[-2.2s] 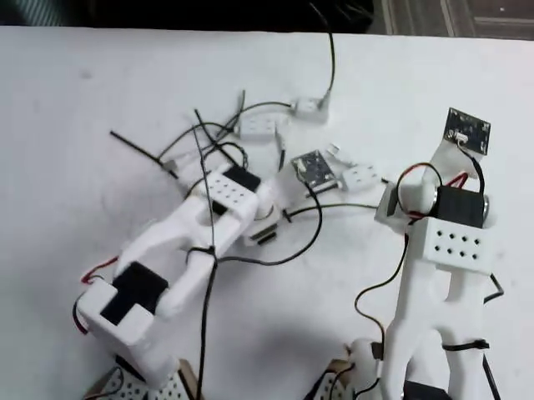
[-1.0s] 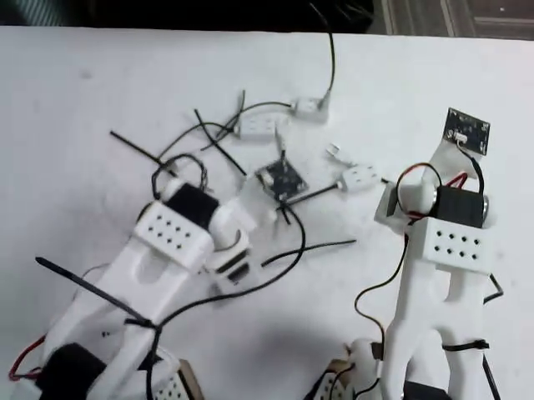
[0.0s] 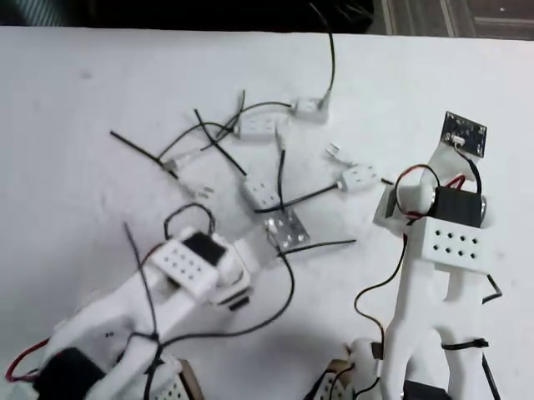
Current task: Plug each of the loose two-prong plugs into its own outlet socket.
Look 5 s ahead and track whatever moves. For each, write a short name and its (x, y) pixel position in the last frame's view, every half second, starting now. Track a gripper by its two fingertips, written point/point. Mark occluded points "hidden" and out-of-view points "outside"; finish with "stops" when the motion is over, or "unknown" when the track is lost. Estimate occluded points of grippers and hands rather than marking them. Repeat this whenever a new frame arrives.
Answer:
white outlet socket with black cord: (237, 277) (231, 264) (224, 252) (217, 237) (214, 234) (215, 235) (216, 237) (218, 239) (235, 249) (229, 259) (208, 267)
left gripper: (225, 266)/(238, 292) (221, 253)/(232, 279) (216, 241)/(227, 266) (205, 225)/(211, 250) (198, 223)/(205, 248) (198, 224)/(206, 251) (204, 227)/(212, 253) (210, 229)/(219, 256) (225, 240)/(234, 266) (223, 248)/(234, 271) (209, 251)/(223, 272)

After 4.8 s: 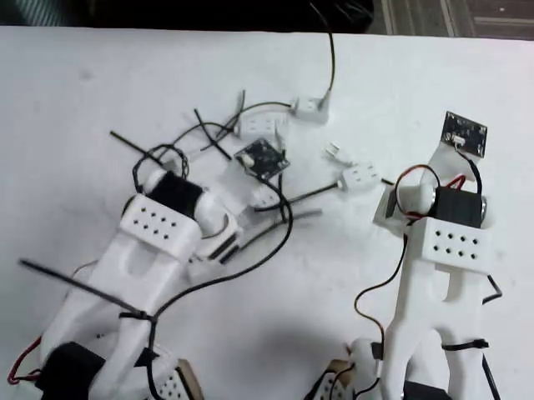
white outlet socket with black cord: (205, 267) (212, 267) (212, 271) (212, 273) (212, 273) (212, 273) (229, 260) (233, 257) stops
left gripper: (208, 250)/(222, 270) (210, 252)/(224, 276) (191, 235)/(201, 260) (179, 229)/(185, 256) (172, 231)/(175, 259) (184, 259)/(171, 291) (207, 255)/(210, 281) (179, 254)/(189, 272) (139, 254)/(153, 263) (115, 256)/(132, 259) (116, 259)/(133, 262)
right gripper: (387, 207)/(411, 210) (387, 207)/(411, 210) (387, 207)/(411, 210) (387, 207)/(411, 210) (387, 207)/(411, 210) (387, 207)/(411, 210) (387, 207)/(411, 210) (374, 199)/(397, 199) (357, 190)/(380, 186) (342, 178)/(364, 170) (333, 165)/(352, 153)

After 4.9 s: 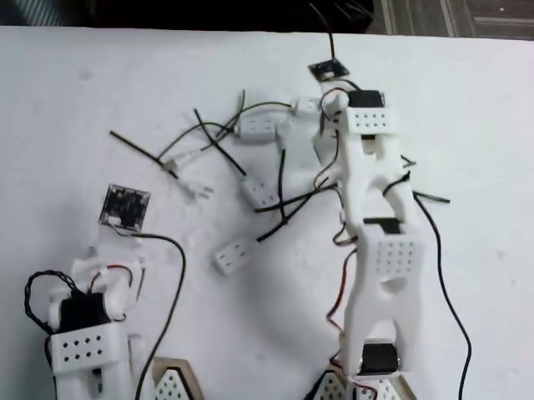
white two-prong plug with black cord: hidden hidden hidden (363, 63) (355, 103) (341, 170) (328, 220) (319, 244) (309, 268) (307, 276) (310, 273)
right gripper: (332, 165)/(353, 153) (336, 163)/(350, 154) (345, 143)/(355, 135) (360, 97)/(370, 89) (359, 116)/(367, 107) (348, 180)/(353, 169) (339, 227)/(342, 215) (332, 251)/(336, 240) (326, 275)/(330, 264) (328, 282)/(332, 271) (336, 277)/(340, 268)

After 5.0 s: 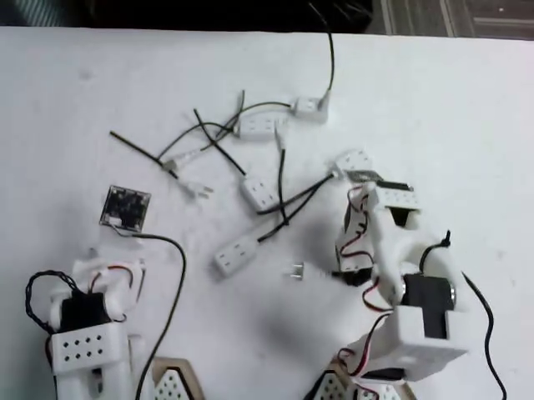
white two-prong plug with black cord: (310, 273) (315, 166) (315, 166) (315, 166) (316, 164) (316, 165) (315, 168) (315, 171) (314, 166) (316, 169) (326, 182)
right gripper: (336, 277)/(340, 268) (345, 185)/(360, 173) (344, 183)/(362, 173) (342, 171)/(361, 169) (344, 164)/(356, 175) (344, 163)/(354, 177) (344, 163)/(352, 178) (340, 165)/(349, 180) (336, 161)/(346, 175) (335, 164)/(344, 175) (339, 171)/(348, 180)

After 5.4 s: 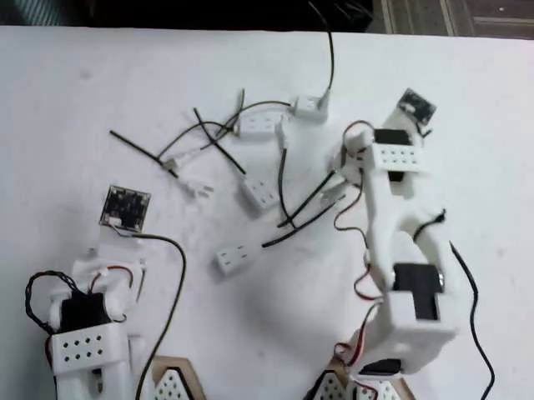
white two-prong plug with black cord: (334, 192) (340, 230) (336, 249) (335, 255) (334, 258) (334, 257) (332, 258) (329, 259) (327, 257) (325, 253) (305, 245)
right gripper: (342, 177)/(351, 184) (334, 218)/(345, 216) (324, 239)/(335, 233) (322, 245)/(333, 238) (320, 248)/(335, 240) (319, 248)/(336, 239) (318, 252)/(335, 242) (317, 255)/(334, 246) (316, 258)/(332, 248) (314, 260)/(329, 250) (297, 254)/(311, 245)

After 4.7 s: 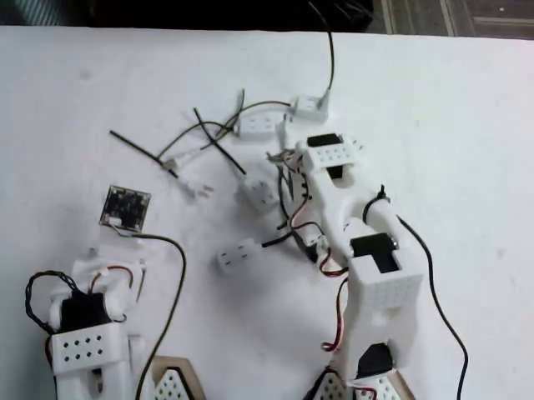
white two-prong plug with black cord: (324, 252) (293, 240) (263, 228) (244, 237) (226, 247) (222, 247) (221, 243) (221, 241) (222, 238) (225, 240) (229, 242)
left gripper: (116, 259)/(133, 262) (109, 260)/(126, 262) (102, 261)/(118, 262) stops
right gripper: (314, 261)/(328, 251) (286, 250)/(300, 241) (258, 238)/(271, 231) (237, 243)/(252, 235) (216, 248)/(233, 239) (213, 251)/(230, 241) (212, 247)/(229, 239) (213, 244)/(230, 236) (213, 241)/(230, 234) (217, 243)/(233, 236) (219, 247)/(236, 239)

